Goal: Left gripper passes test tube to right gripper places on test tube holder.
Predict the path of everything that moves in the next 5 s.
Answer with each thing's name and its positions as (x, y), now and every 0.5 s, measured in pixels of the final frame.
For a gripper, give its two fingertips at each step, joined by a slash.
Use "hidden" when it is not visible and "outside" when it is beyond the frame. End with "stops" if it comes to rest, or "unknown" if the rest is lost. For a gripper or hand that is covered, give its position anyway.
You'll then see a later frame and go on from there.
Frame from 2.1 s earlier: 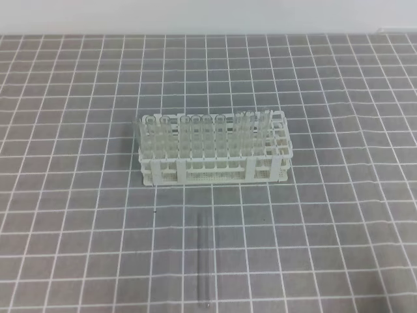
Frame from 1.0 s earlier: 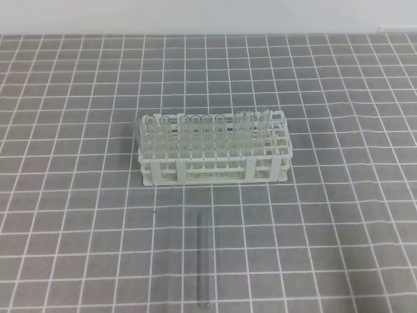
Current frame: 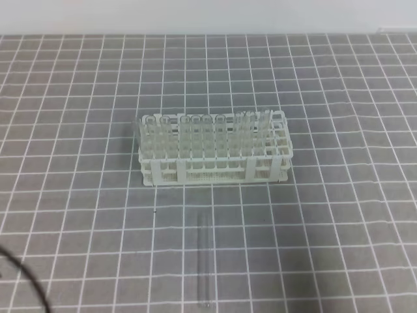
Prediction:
clear glass test tube: (204, 259) (204, 259) (204, 259) (204, 259) (204, 259) (204, 259) (208, 258) (210, 257) (186, 240) (147, 212) (115, 201)
left gripper: outside (106, 239)/(105, 252) (217, 241)/(215, 255) (283, 263)/(275, 280) (262, 262)/(236, 281) (228, 277)/(192, 277) (213, 280)/(192, 284) (202, 283)/(189, 285) (177, 272)/(173, 273) (139, 250)/(148, 257) (116, 242)/(131, 249)
right gripper: outside outside outside outside outside outside outside outside outside (377, 240)/(379, 227) (302, 234)/(304, 222)

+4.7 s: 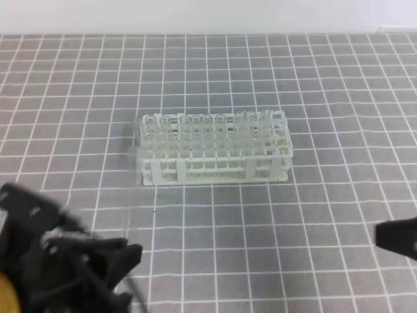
clear glass test tube: (132, 200) (104, 201) (121, 204) (134, 201) (139, 193) (142, 186) (146, 179) (148, 176) (149, 177) (149, 179) (149, 181)
left gripper: (124, 242)/(139, 250) (111, 241)/(126, 248) (123, 243)/(137, 251) (131, 241)/(145, 248) (135, 234)/(149, 242) (139, 224)/(152, 233) (141, 217)/(153, 225) (141, 213)/(154, 222) (142, 213)/(154, 222) (143, 213)/(155, 223) (143, 214)/(156, 225)
right gripper: (377, 240)/(379, 227) (251, 231)/(254, 218) (237, 205)/(243, 193) (219, 190)/(234, 175) (170, 184)/(205, 162) (133, 176)/(177, 151) (119, 168)/(164, 143) (114, 161)/(156, 137) (116, 157)/(155, 138) (122, 155)/(152, 140) (132, 151)/(151, 141)

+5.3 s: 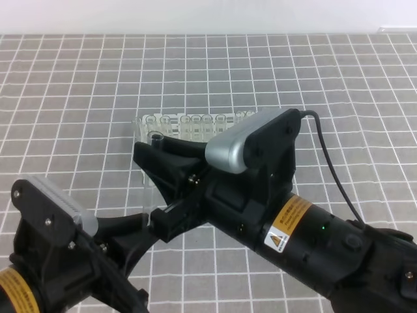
clear glass test tube: (150, 181) (167, 191) (184, 201) (196, 205) (206, 197) (233, 171) (273, 134) (283, 117) (284, 107) (279, 110) (274, 112)
left gripper: (143, 217)/(157, 228) (84, 232)/(95, 243) (24, 247)/(33, 259) outside (56, 293)/(68, 305) stops
right gripper: (137, 151)/(156, 142) (154, 160)/(171, 151) (170, 170)/(187, 161) (181, 173)/(197, 165) (192, 166)/(208, 157) (223, 138)/(240, 130) (269, 97)/(285, 91) (280, 80)/(296, 75) (282, 72)/(297, 67) (275, 75)/(289, 70) (268, 78)/(281, 72)

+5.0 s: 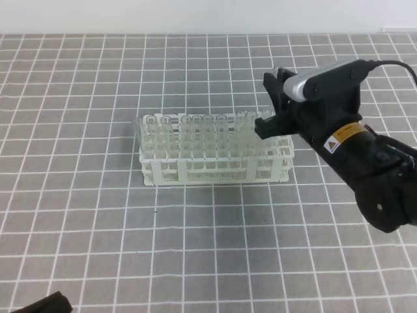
clear glass test tube: (274, 112) (274, 114) (274, 116) (274, 119) (275, 122) (275, 131) (276, 143) stops
right gripper: (268, 78)/(281, 72) (268, 80)/(282, 74) (269, 82)/(282, 76) (269, 85)/(283, 80) (270, 88)/(283, 83) (267, 89)/(288, 82) (286, 91)/(312, 81) (345, 92)/(356, 84) outside outside outside

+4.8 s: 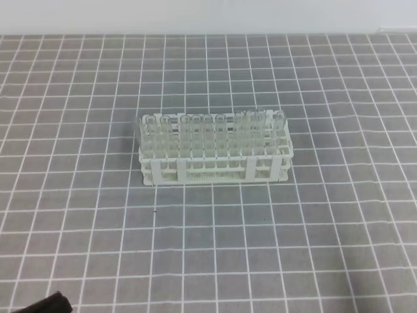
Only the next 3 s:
left gripper: (58, 294)/(69, 306) (58, 295)/(69, 308) (59, 297)/(70, 310) (59, 297)/(70, 310) outside (0, 271)/(3, 282) outside

